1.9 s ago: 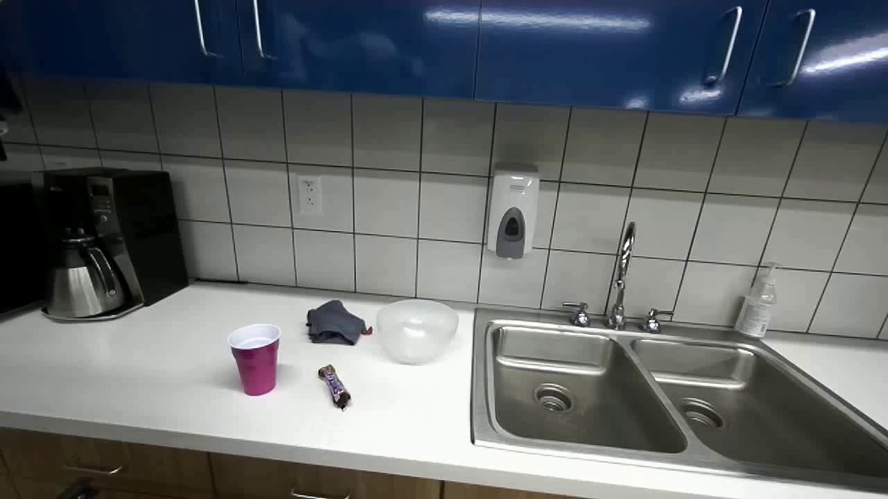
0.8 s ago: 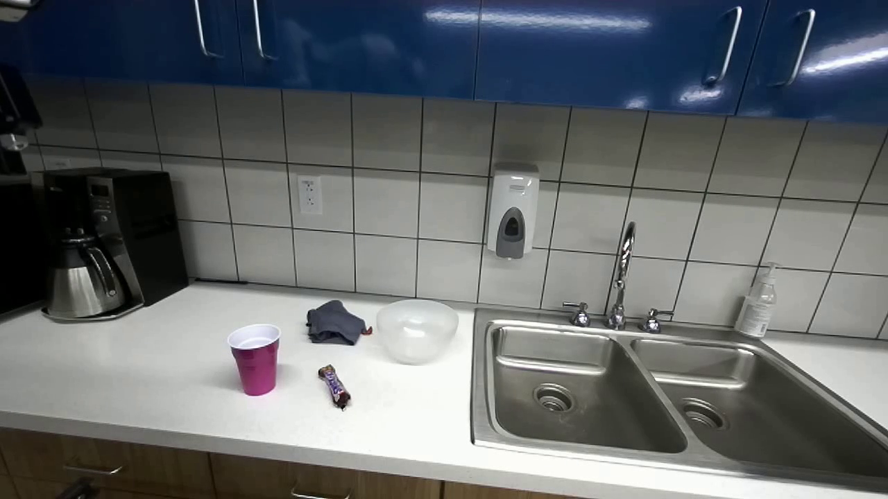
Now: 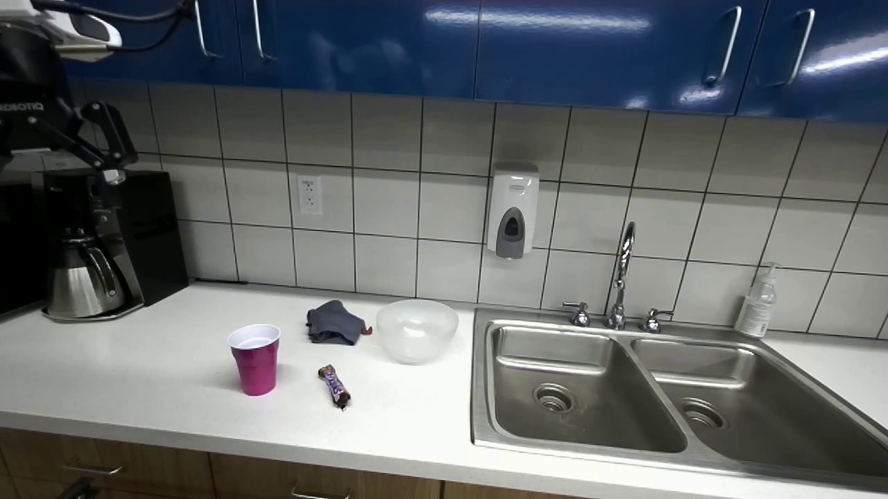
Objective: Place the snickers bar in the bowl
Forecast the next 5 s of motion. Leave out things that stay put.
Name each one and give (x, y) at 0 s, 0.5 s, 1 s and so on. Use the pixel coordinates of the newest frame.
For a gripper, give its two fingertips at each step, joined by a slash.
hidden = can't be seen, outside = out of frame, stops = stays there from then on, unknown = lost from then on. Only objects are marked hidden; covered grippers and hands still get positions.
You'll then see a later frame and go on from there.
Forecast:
gripper: (114, 207)/(7, 219) (181, 230)/(90, 241) (230, 249)/(148, 259) (264, 268)/(186, 278) (266, 271)/(188, 281) (280, 273)/(208, 285) (301, 300)/(236, 313) (317, 327)/(255, 341) (323, 338)/(264, 351) (324, 337)/(265, 350) (334, 325)/(281, 337)

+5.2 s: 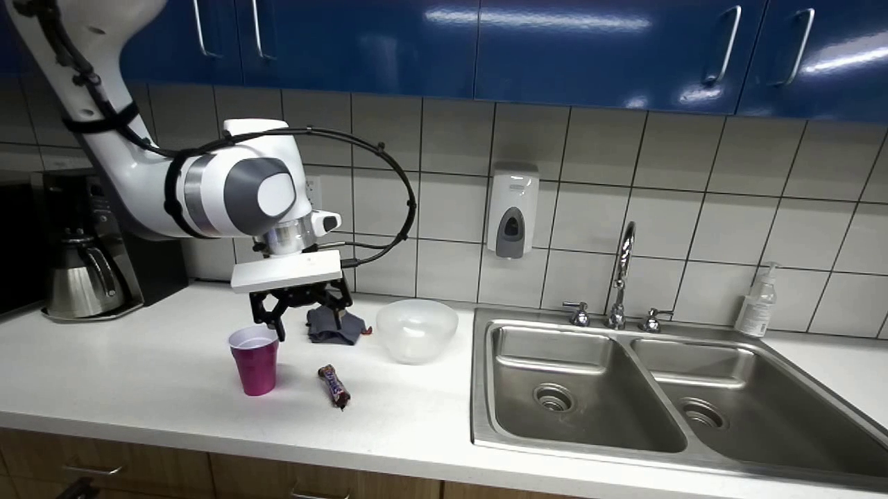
snickers bar: (334, 387) (334, 387) (334, 387) (334, 387) (334, 387) (334, 387) (334, 387) (334, 387) (337, 381) (342, 350) (352, 322)
gripper: (337, 326)/(285, 339) (346, 334)/(297, 347) (358, 343)/(312, 358) (351, 354)/(306, 368) (356, 365)/(313, 380) (358, 374)/(316, 390) (355, 380)/(315, 396) (347, 394)/(329, 401) (347, 391)/(336, 395) (353, 356)/(343, 361) (357, 329)/(346, 334)

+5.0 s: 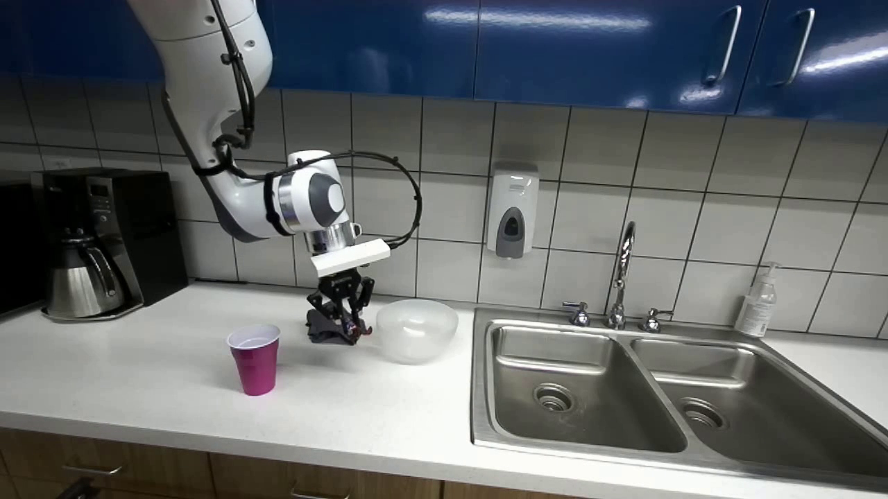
snickers bar: (352, 322) (369, 306) (386, 303) (403, 300) (418, 309) (422, 322) (421, 327) stops
gripper: (357, 329)/(346, 334) (374, 310)/(364, 315) (398, 299)/(387, 303) (412, 304)/(402, 306) (428, 312)/(418, 313) (430, 327)/(420, 328) (433, 331)/(416, 332) (442, 318)/(408, 320) (439, 312)/(405, 315) (425, 305)/(388, 307) (402, 303)/(361, 303)

